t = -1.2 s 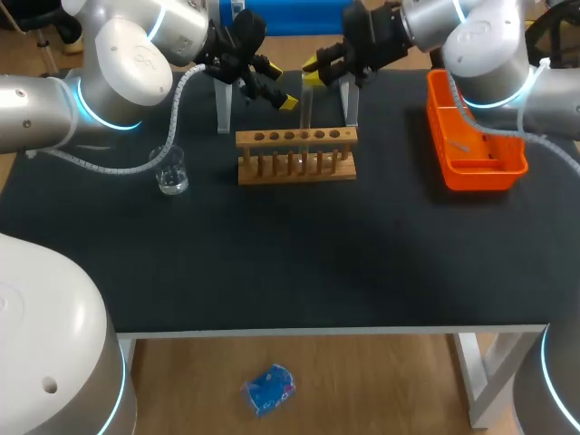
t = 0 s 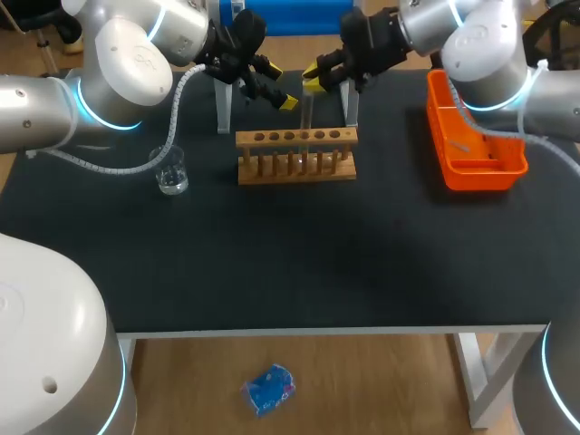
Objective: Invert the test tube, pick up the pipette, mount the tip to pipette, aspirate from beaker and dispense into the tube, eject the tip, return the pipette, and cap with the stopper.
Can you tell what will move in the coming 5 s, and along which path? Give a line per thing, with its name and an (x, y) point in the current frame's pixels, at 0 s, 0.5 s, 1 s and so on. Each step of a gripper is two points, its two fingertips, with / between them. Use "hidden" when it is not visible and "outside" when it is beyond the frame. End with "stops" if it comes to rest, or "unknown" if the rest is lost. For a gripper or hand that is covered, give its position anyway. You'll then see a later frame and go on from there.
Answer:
robot's right gripper: (303, 88)/(302, 81) (302, 90)/(302, 83) (303, 92)/(303, 85) (303, 95)/(303, 89) (306, 105)/(304, 84) (308, 94)/(306, 66) (306, 78)/(306, 74) (300, 79)/(300, 79) stops

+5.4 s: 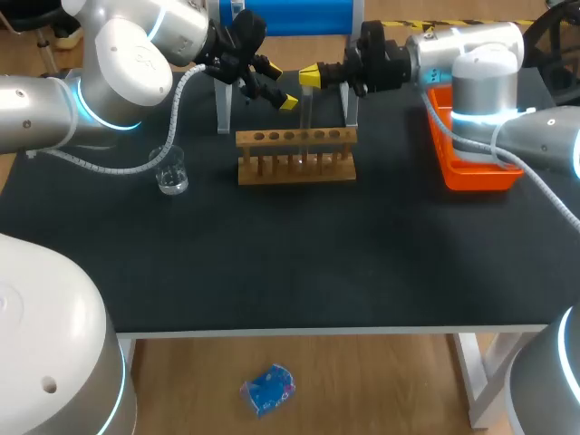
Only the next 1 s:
robot's right gripper: (296, 80)/(296, 80) (296, 77)/(296, 77) (303, 68)/(303, 68)

